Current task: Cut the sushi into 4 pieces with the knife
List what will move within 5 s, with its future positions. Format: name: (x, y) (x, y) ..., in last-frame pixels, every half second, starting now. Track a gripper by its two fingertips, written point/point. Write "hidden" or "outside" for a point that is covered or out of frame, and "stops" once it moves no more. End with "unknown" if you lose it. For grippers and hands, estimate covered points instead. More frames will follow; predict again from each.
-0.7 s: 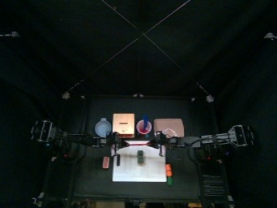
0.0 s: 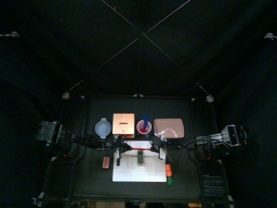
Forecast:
red knife: (140, 149) (140, 150) (139, 152) (140, 151) (140, 151) (140, 151) (140, 151) (140, 153) (140, 155) (140, 157) (141, 157)
sushi piece: (140, 153) (140, 153) (140, 153) (140, 152) (140, 151) (140, 150) (141, 148) stops
left gripper: (132, 149)/(132, 148) (132, 151)/(132, 149) (132, 152)/(132, 151) (132, 152)/(132, 151) (132, 152)/(132, 150) (132, 152)/(132, 150) (132, 152)/(132, 150) (132, 153)/(132, 152) (132, 155)/(132, 154) (133, 158)/(133, 156) (133, 158)/(133, 156)
right gripper: (149, 148)/(149, 150) (149, 149)/(149, 151) (149, 151)/(149, 152) (149, 151)/(149, 152) (149, 150)/(149, 152) (148, 150)/(148, 152) (149, 150)/(149, 152) (150, 152)/(150, 154) (150, 155)/(150, 156) stops

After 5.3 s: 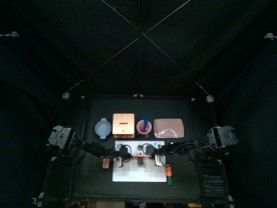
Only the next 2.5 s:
red knife: (141, 157) (140, 158) (141, 160) (141, 161) (141, 162) (141, 165)
left gripper: (133, 158)/(133, 156) (133, 159)/(133, 157) (133, 160)/(133, 158) (133, 162)/(133, 160) (134, 163)/(134, 161) (134, 165)/(134, 164)
right gripper: (151, 156)/(151, 158) (150, 158)/(150, 159) (150, 159)/(150, 161) (150, 160)/(150, 162) (150, 162)/(150, 163) (151, 165)/(151, 166)

